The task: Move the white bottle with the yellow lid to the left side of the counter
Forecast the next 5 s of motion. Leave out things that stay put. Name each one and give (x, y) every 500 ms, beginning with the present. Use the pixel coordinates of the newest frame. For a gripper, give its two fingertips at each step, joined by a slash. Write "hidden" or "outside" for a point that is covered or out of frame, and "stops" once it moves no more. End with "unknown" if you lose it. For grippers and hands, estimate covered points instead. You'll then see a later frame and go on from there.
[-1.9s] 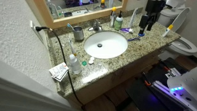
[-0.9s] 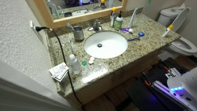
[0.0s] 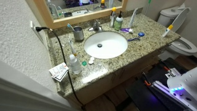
gripper: outside outside (189, 10)/(175, 8) (187, 13)/(173, 11) (186, 21)/(175, 20) (185, 22)/(174, 21) (178, 26)/(168, 26) (175, 28)/(167, 27) (173, 29)/(169, 29) (176, 29)/(167, 28) (177, 28)/(167, 27)

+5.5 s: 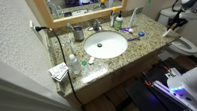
white bottle with yellow lid: (168, 31) (168, 23) (175, 9) (164, 14) (154, 19) (142, 24) (129, 30) (113, 35) (107, 38) (105, 38) (100, 39)
gripper: (173, 29)/(168, 29) (171, 21)/(168, 21) (179, 7)/(177, 6) (166, 13)/(164, 12) (165, 14)/(163, 14) (147, 19)/(146, 20) (141, 22)/(139, 23) (111, 33)/(109, 36) (112, 33)/(110, 36) (104, 33)/(102, 35) (102, 34)/(100, 36)

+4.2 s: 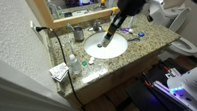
white bottle with yellow lid: (107, 38) (104, 39) (98, 38) (96, 38) (95, 39) (95, 39) (95, 39) (94, 39) (90, 40) (85, 44) (81, 48)
gripper: (110, 33)/(108, 35) (105, 34)/(103, 36) (98, 35)/(96, 37) (98, 36)/(95, 38) (97, 36)/(94, 38) (96, 36)/(94, 38) (96, 36)/(94, 38) (93, 36)/(91, 38) (91, 38)/(89, 40) (82, 44)/(79, 45) (81, 45)/(79, 46)

